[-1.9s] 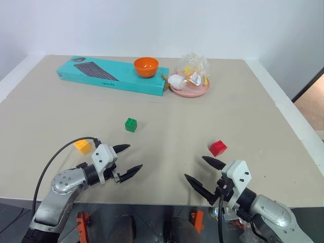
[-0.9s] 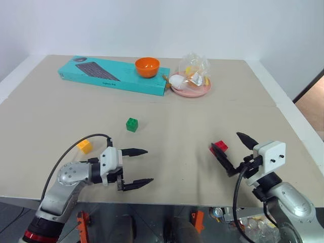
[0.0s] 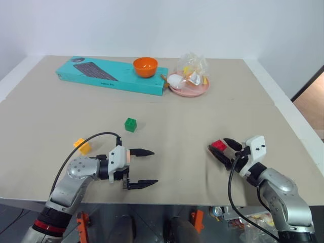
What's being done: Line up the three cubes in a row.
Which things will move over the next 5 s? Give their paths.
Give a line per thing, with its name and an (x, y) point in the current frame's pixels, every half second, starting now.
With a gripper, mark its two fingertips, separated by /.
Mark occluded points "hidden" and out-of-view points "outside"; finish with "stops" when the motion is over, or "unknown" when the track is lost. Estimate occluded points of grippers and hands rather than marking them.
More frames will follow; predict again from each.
red cube: (218, 148) (218, 148) (181, 131) (165, 150) (161, 154) stops
green cube: (130, 125) (130, 125) (130, 125) (130, 125) (130, 125) (130, 125) (130, 125) (130, 125) (130, 124) (131, 123) (135, 148)
left gripper: (154, 153)/(158, 181) (155, 152)/(159, 180) (142, 144)/(151, 167) (135, 150)/(144, 173) (133, 150)/(144, 173) (124, 135)/(138, 152) (115, 121)/(133, 132) (116, 120)/(134, 127) (123, 120)/(137, 124) (127, 118)/(138, 123) (135, 142)/(140, 153)
right gripper: (223, 139)/(209, 145) (221, 139)/(211, 143) (179, 121)/(173, 131) (161, 141)/(158, 152) (156, 146)/(155, 157) (161, 132)/(157, 149) (168, 117)/(159, 139) (176, 112)/(163, 132) stops

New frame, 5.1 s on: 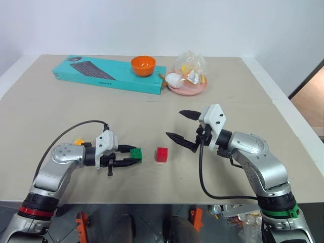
yellow cube: (82, 146) hidden hidden hidden hidden hidden hidden hidden hidden (98, 153) (105, 154)
left gripper: (137, 148)/(141, 160) (138, 149)/(141, 161) (140, 149)/(142, 161) (141, 147)/(144, 160) (138, 144)/(140, 163) (124, 133)/(131, 152) (91, 126)/(109, 135) (89, 133)/(106, 142) (87, 140)/(103, 148) (97, 148)/(109, 158) (108, 148)/(114, 164)
right gripper: (179, 112)/(166, 133) (175, 121)/(164, 142) (166, 137)/(159, 163) (166, 136)/(160, 162) (166, 135)/(160, 160) (167, 135)/(161, 160) (166, 134)/(162, 159) (166, 135)/(162, 160) (167, 137)/(162, 162) (167, 138)/(163, 163) (167, 139)/(163, 164)

